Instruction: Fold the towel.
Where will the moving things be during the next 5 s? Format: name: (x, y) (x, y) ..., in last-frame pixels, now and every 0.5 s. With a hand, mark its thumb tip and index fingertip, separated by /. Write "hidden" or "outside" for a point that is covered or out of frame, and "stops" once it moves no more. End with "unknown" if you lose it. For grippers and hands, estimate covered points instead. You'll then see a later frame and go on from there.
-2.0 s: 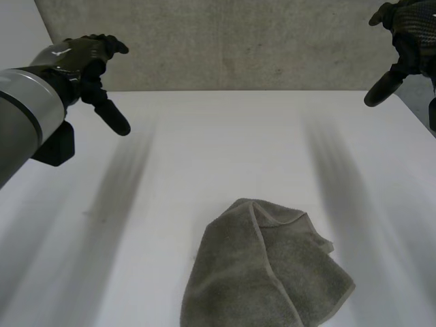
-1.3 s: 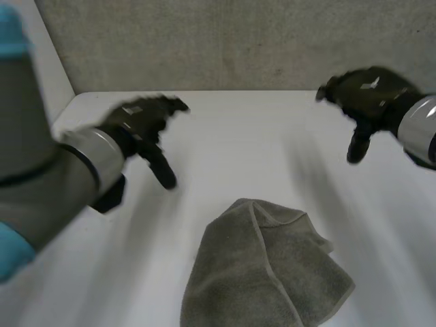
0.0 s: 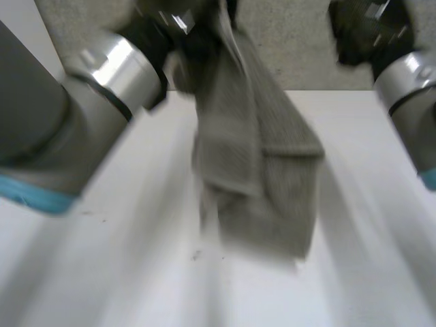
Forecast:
gray towel: (253, 140) (218, 195) (212, 217) (212, 217) (212, 217) (213, 213) (214, 211) (217, 206) (209, 198) (202, 191) (195, 182)
left hand: (211, 44)/(231, 20) (203, 177)/(224, 161) (196, 270)/(233, 198) (174, 266)/(186, 189) (179, 291)/(192, 233) (187, 255)/(193, 231) (183, 243)/(190, 225) (163, 180)/(170, 167) (151, 160)/(158, 147) (139, 140)/(146, 127) (127, 120)/(135, 106)
right hand: (347, 61)/(334, 31) (322, 161)/(307, 124) (312, 187)/(290, 144) (300, 211)/(285, 170) (300, 215)/(284, 174) (302, 221)/(284, 181) (302, 219)/(284, 180) (302, 219)/(284, 180) (301, 220)/(284, 180) (301, 220)/(284, 181) (297, 209)/(280, 172)

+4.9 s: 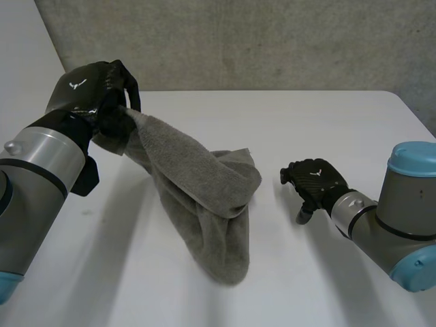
gray towel: (196, 185) (195, 169) (198, 152) (249, 202) (256, 210) (255, 210) (250, 201) (230, 90) (236, 152) (234, 172) (230, 172)
left hand: (129, 125)/(137, 110) (118, 102)/(125, 87) (111, 94)/(118, 78) (152, 204)/(158, 193) (153, 214)/(160, 201) (149, 214)/(156, 202) (155, 180)/(162, 168) (145, 76)/(151, 61) (142, 149)/(147, 136) (130, 169)/(135, 157) (120, 165)/(124, 153)
right hand: (300, 220)/(283, 181) (281, 167)/(268, 137) (283, 125)/(271, 105) (301, 207)/(286, 191) (297, 217)/(283, 200) (296, 217)/(282, 200) (292, 184)/(280, 167) (288, 88)/(276, 70) (303, 171)/(279, 130) (333, 209)/(314, 171) (333, 226)/(313, 187)

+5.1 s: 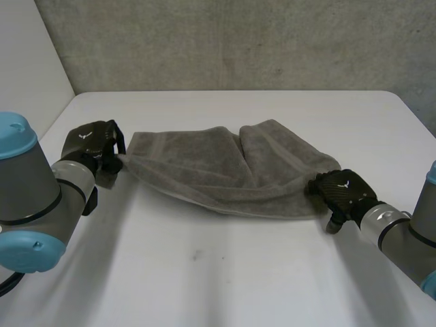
gray towel: (229, 172) (229, 172) (229, 171) (226, 169) (221, 167) (226, 181) (228, 185) (227, 181) (228, 180) (231, 183) (246, 191)
left hand: (119, 165)/(123, 153) (119, 166)/(123, 154) (119, 167)/(123, 154) (120, 167)/(124, 155) (117, 142)/(122, 128) (125, 158)/(131, 144) (127, 163)/(132, 150) (127, 164)/(131, 151) (127, 165)/(132, 152) (126, 167)/(130, 154) (116, 169)/(122, 158)
right hand: (331, 230)/(311, 190) (329, 223)/(311, 190) (326, 212)/(311, 189) (327, 194)/(316, 178) (358, 135)/(342, 121) (339, 184)/(322, 151) (327, 223)/(309, 177) (331, 201)/(321, 178) (339, 195)/(331, 179) (344, 196)/(334, 182) (375, 174)/(360, 164)

